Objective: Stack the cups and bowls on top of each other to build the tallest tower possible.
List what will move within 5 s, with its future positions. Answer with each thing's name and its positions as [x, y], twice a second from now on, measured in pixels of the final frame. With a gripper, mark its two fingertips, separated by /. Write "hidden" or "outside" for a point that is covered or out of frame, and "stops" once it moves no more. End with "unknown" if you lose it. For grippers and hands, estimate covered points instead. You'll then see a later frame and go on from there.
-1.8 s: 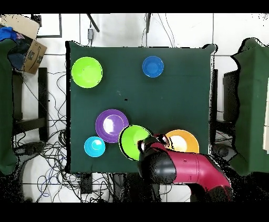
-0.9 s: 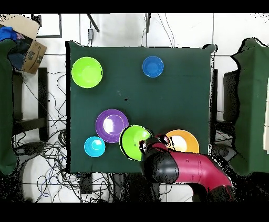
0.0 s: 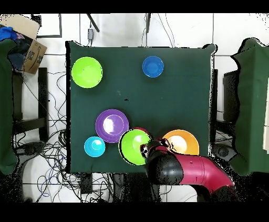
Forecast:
green bowl: [137, 147] [133, 149] [130, 147] [128, 146] [128, 142] [131, 140] [134, 139] stops
gripper: [151, 140]/[151, 140] [147, 141]/[147, 141] [144, 138]/[144, 138] [141, 137]/[141, 137] [141, 133]/[141, 133] [146, 130]/[146, 130] [148, 131]/[148, 131] [149, 132]/[149, 132] stops

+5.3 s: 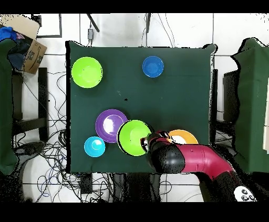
gripper: [150, 134]/[150, 134] [151, 134]/[151, 134] [151, 135]/[151, 135] [152, 135]/[152, 135] [152, 135]/[152, 135] [152, 135]/[152, 135] [152, 135]/[152, 135] [151, 135]/[151, 135] [150, 134]/[150, 134] [150, 134]/[151, 134] [146, 138]/[154, 135]

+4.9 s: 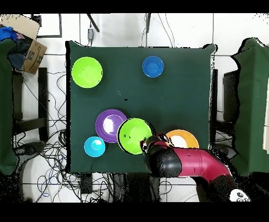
gripper: [146, 137]/[154, 134] [145, 141]/[153, 137] [145, 140]/[154, 137] [145, 136]/[154, 134] [137, 130]/[146, 126] [131, 113]/[140, 109] [136, 108]/[145, 104] [139, 105]/[148, 102] [135, 100]/[144, 97] [133, 100]/[142, 96] [132, 99]/[141, 95]

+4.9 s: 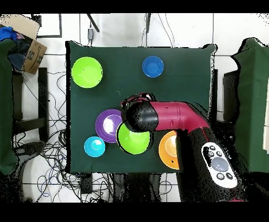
gripper: [132, 99]/[141, 95] [131, 100]/[140, 96] [128, 102]/[137, 98] [127, 103]/[136, 99] [133, 108]/[142, 104] [141, 106]/[151, 102] [149, 108]/[159, 104] [154, 119]/[164, 117] [158, 126]/[168, 124] [163, 126]/[173, 124] [162, 125]/[172, 123]

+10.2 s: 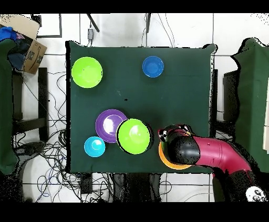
gripper: [165, 125]/[174, 122] [167, 128]/[176, 126] [164, 128]/[172, 126] [161, 126]/[169, 124] [160, 124]/[168, 121] [165, 126]/[173, 124] [176, 130]/[185, 128] [175, 132]/[183, 131] [177, 132]/[185, 130] [175, 130]/[183, 128] [180, 129]/[188, 126]

